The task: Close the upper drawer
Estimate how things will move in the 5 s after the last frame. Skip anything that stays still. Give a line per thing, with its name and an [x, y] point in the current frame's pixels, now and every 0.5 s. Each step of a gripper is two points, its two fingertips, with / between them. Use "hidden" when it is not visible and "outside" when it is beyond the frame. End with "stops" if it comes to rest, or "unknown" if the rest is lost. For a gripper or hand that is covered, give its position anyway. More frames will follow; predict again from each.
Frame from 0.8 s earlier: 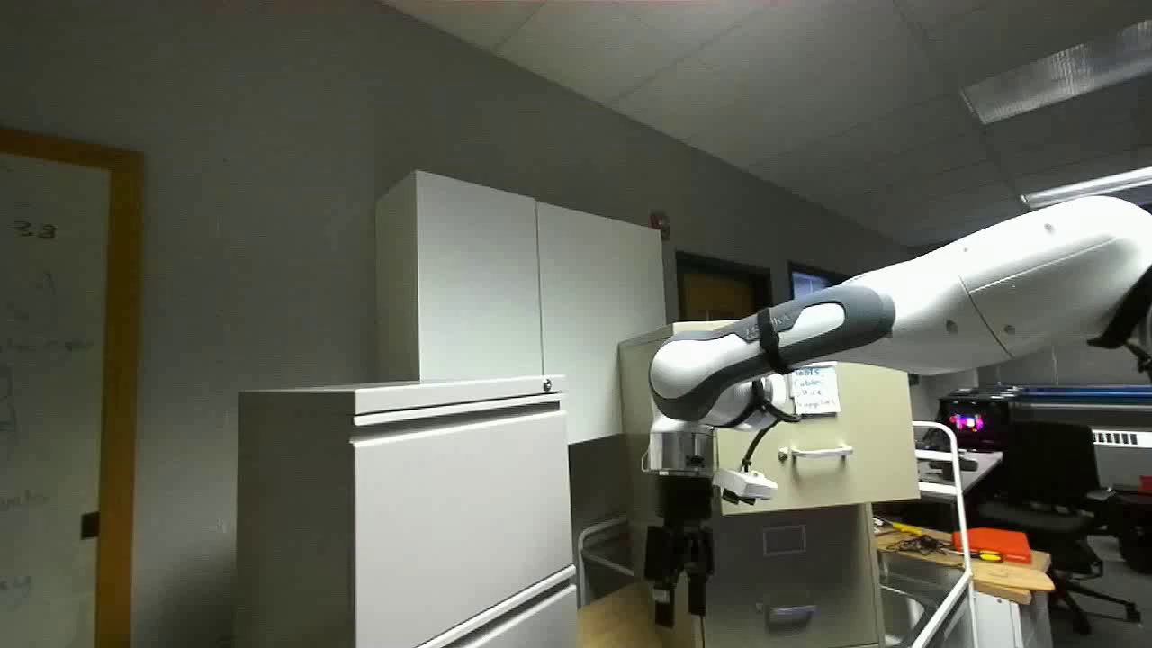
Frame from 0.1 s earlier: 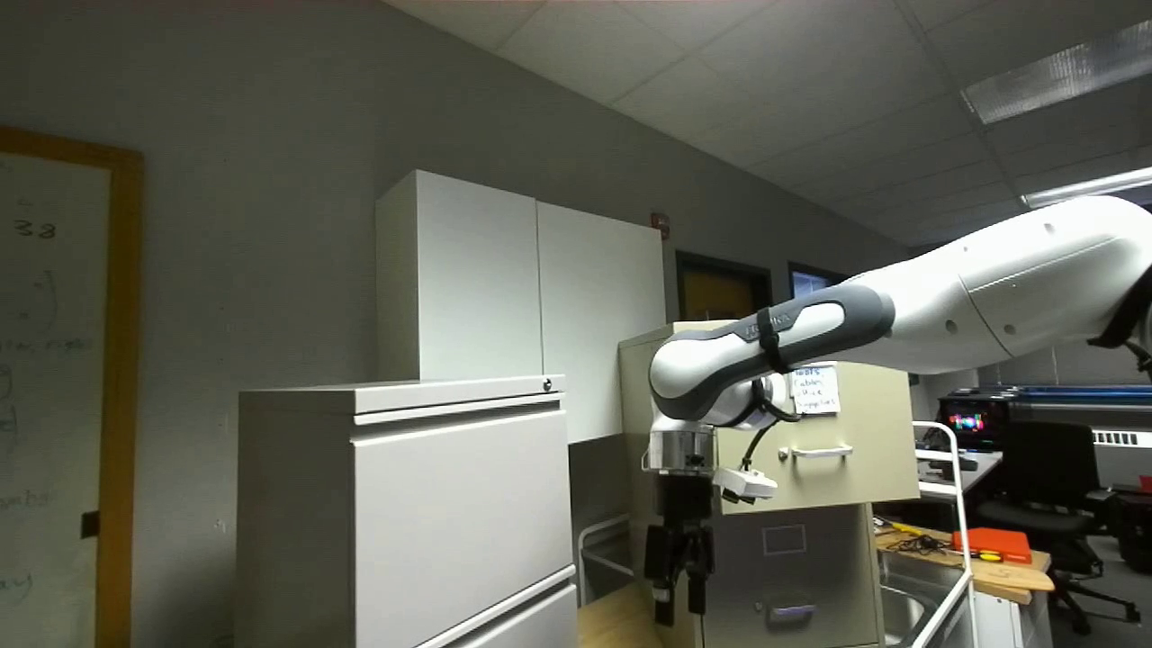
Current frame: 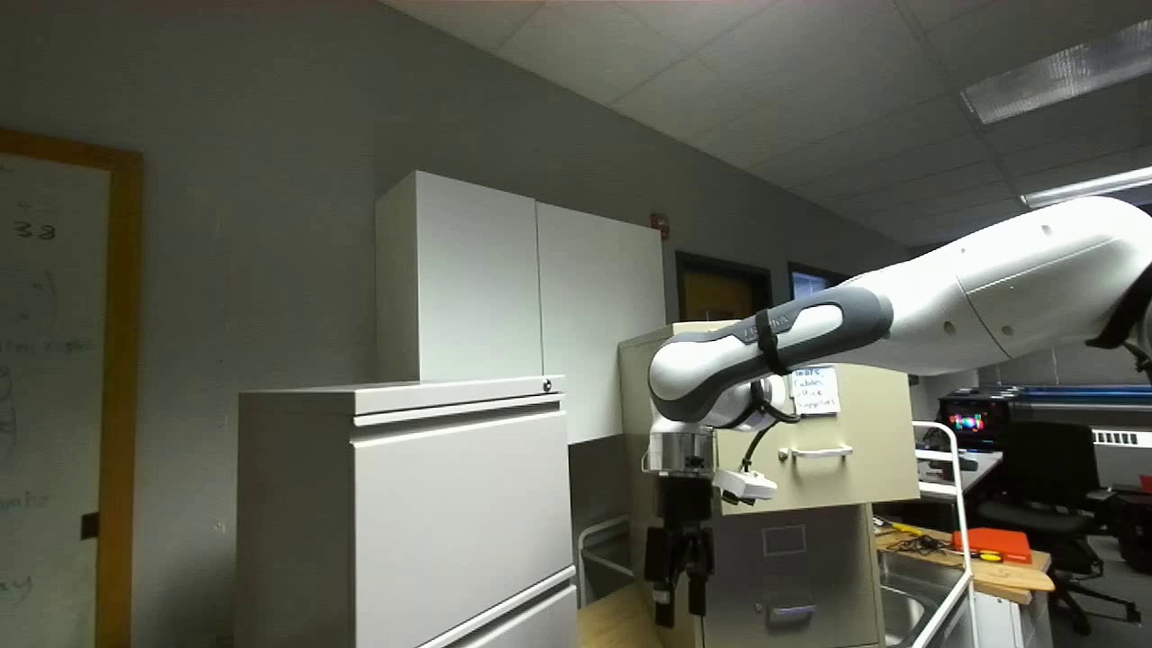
gripper: [697, 613]/[667, 623] [688, 593]/[664, 608] [690, 554]/[684, 558] [724, 513]/[724, 513] [778, 471]/[778, 471] [837, 448]/[837, 448] [866, 434]/[865, 434] [873, 407]/[872, 407] [844, 407]/[844, 407] [835, 406]/[835, 406] [801, 403]/[801, 403]

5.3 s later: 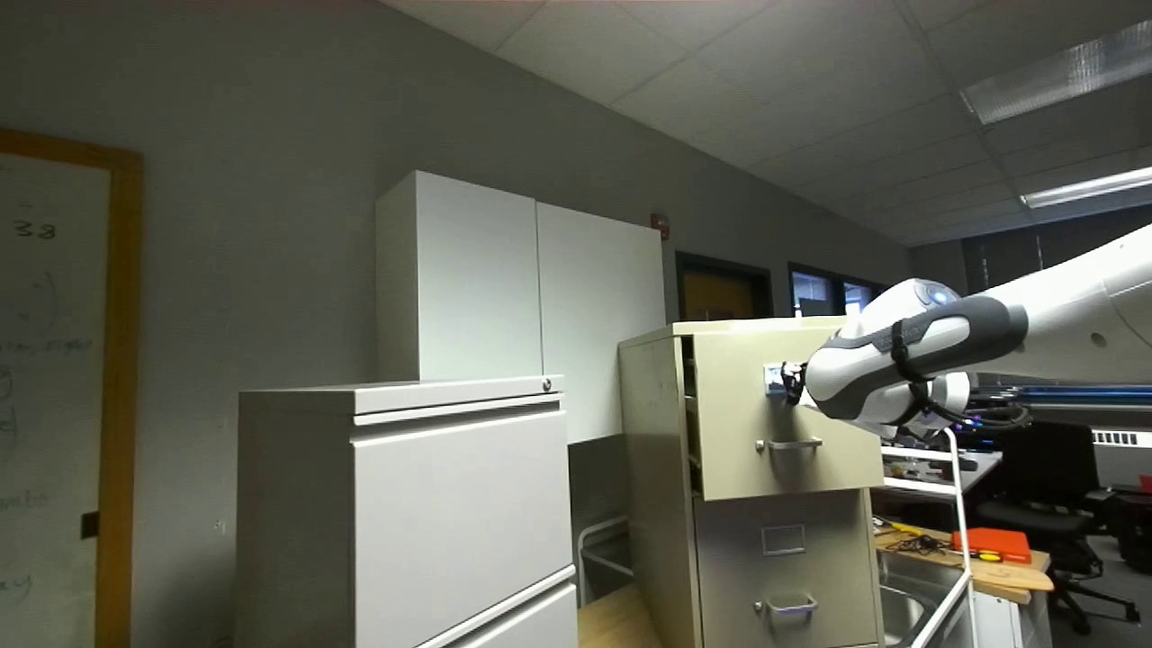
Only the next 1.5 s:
gripper: [791, 402]/[791, 402] [783, 402]/[783, 402] [760, 403]/[760, 403] [735, 405]/[735, 405]

